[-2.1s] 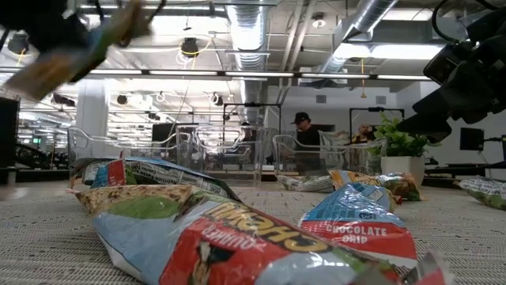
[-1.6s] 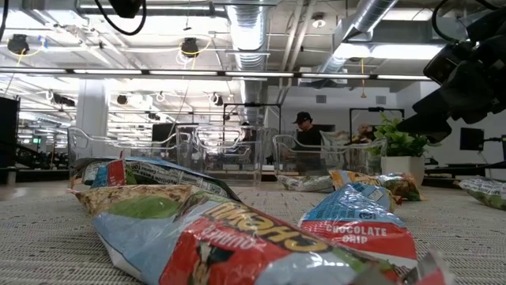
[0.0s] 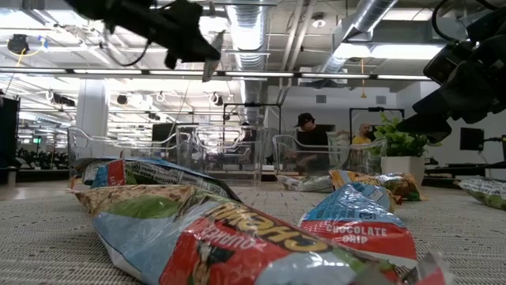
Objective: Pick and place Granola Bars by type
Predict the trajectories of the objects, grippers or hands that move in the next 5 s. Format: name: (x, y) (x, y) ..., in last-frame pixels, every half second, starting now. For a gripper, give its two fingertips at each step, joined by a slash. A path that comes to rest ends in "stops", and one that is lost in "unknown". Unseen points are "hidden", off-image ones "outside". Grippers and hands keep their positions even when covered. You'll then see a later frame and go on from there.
light blue and orange granola bar: (213, 56) (229, 101) (226, 129) (227, 174) stops
robot's left gripper: (218, 60)/(220, 58) (232, 106)/(234, 105) (228, 124)/(230, 123) (230, 123)/(234, 121) (253, 84)/(259, 78) (246, 67)/(251, 58) (263, 46)/(266, 32) outside outside (191, 54)/(182, 22) (166, 120)/(157, 104)

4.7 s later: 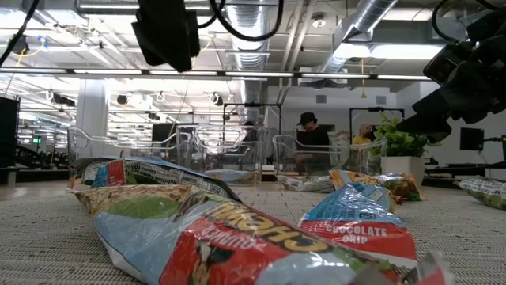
blue and green granola bar: (157, 179) (158, 179) (159, 180) (163, 179) (197, 149) (244, 107) hidden (307, 40) (278, 73) (247, 104) (226, 129)
robot's left gripper: (188, 67)/(181, 31) (160, 147)/(148, 137) (167, 165)/(155, 163) (153, 182)/(138, 182) (165, 173)/(162, 172) (293, 39)/(295, 33) outside (315, 22)/(316, 19) (265, 90)/(266, 89) (242, 111)/(244, 110) (222, 122)/(224, 121)

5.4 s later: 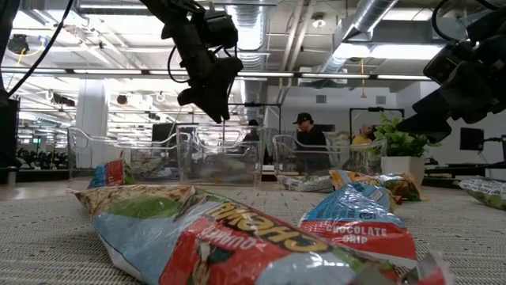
blue and red granola bar: (111, 177) (111, 177) (111, 177) (111, 177) (111, 177) (111, 177) (108, 180) (96, 188) (124, 151) (228, 12) hidden
robot's left gripper: (221, 123)/(227, 119) (234, 117)/(242, 110) (296, 25)/outside outside (120, 52)/(50, 24) (122, 116)/(67, 113) (148, 169)/(98, 180) (124, 197)/(71, 206) (122, 189)/(113, 190) outside outside

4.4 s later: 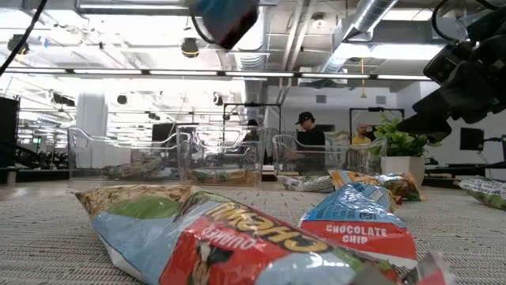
blue and red granola bar: (228, 12) hidden hidden (276, 57) (274, 66) (299, 85) (306, 132) (309, 164) (306, 174) stops
robot's left gripper: outside outside outside (275, 63)/(277, 59) (272, 64)/(274, 62) (304, 84)/(306, 82) (308, 100)/(310, 99) (304, 102)/(310, 100) (321, 85)/(326, 79) (343, 24)/(336, 9) (318, 96)/(310, 91)

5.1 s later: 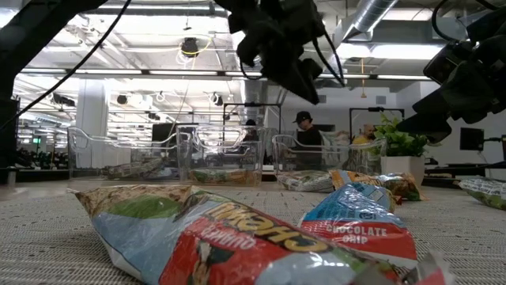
white and green granola bar: (307, 184) (307, 184) (306, 184) (305, 183) (304, 182) (311, 171) (315, 156) (294, 133) (273, 110) (249, 107) (227, 149)
robot's left gripper: (317, 102)/(308, 98) (296, 151)/(289, 154) (317, 158)/(312, 162) (320, 166)/(314, 172) (318, 185)/(310, 193) (315, 189)/(313, 192) (338, 144)/(339, 144) (358, 49)/(359, 46) (306, 90)/(307, 89) (248, 108)/(249, 106) (238, 112)/(239, 111)

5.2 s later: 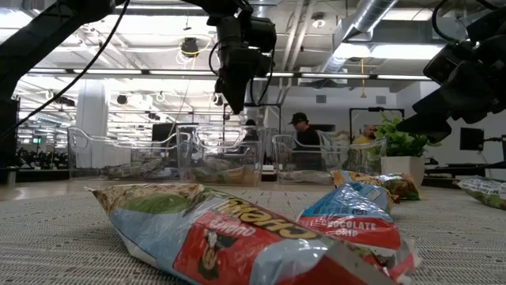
red Quaker Chewy granola bar: (241, 237) (241, 237) (241, 237) (241, 237) (241, 237) (241, 237) (241, 237) (241, 237) (241, 237) (270, 187) (307, 124)
robot's left gripper: (237, 113)/(239, 111) (257, 107)/(261, 100) (320, 9)/outside outside outside outside (239, 127)/(184, 112) (261, 168)/(172, 148) (248, 235)/(142, 246) (221, 225)/(207, 226) (390, 63)/(394, 54)

